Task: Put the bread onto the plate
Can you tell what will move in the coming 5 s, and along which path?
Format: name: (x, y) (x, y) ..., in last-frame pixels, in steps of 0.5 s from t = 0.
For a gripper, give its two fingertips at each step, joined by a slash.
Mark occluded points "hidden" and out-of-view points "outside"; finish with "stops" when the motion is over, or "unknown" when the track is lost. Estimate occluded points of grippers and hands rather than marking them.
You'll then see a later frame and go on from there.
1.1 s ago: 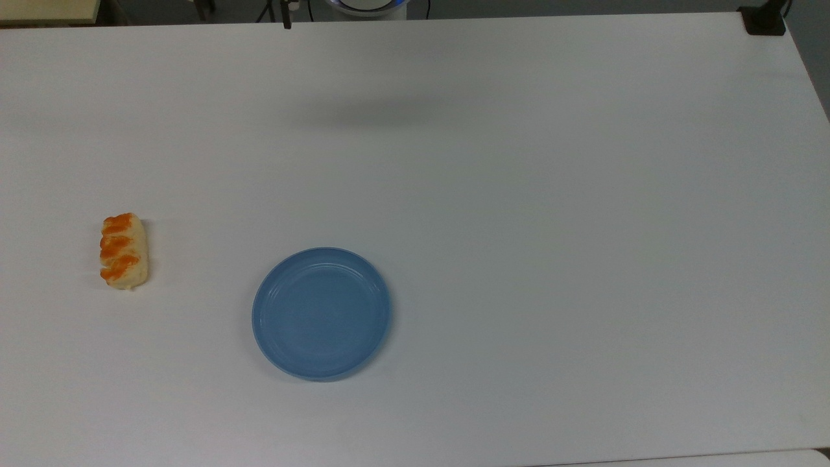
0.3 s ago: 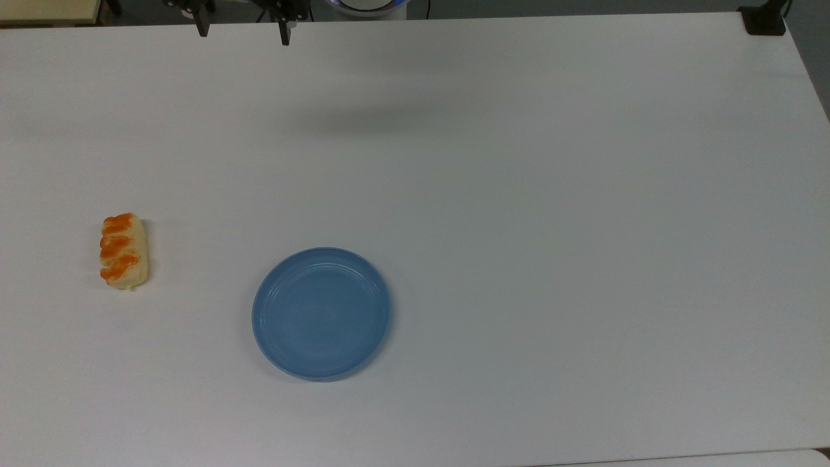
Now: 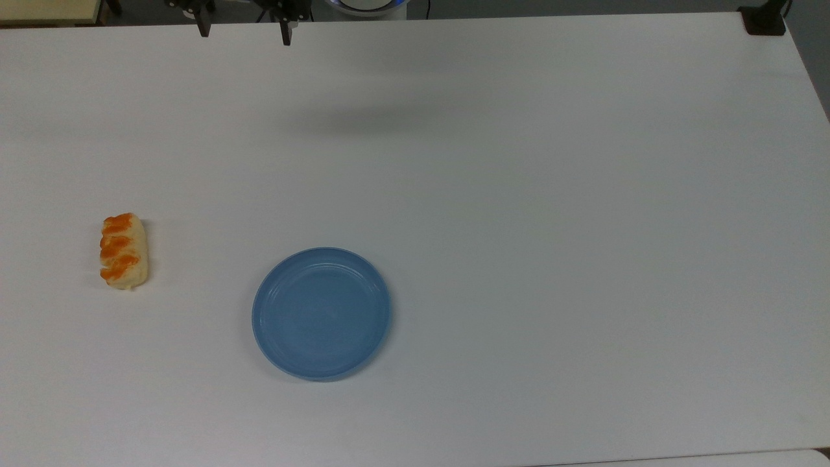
toasted bread roll: (124, 252) (124, 252) (124, 252) (124, 252) (124, 252) (125, 252) (133, 243) (237, 246) (311, 288) (317, 310) (318, 310)
gripper: (209, 31)/(284, 39) (210, 33)/(285, 41) (131, 30)/(207, 37) (60, 114)/(132, 116) (91, 202)/(155, 203) (103, 243)/(160, 249) (118, 238)/(148, 241) (230, 235)/(260, 241) (297, 282)/(327, 289) (290, 295)/(336, 307) (242, 242)/(302, 263)

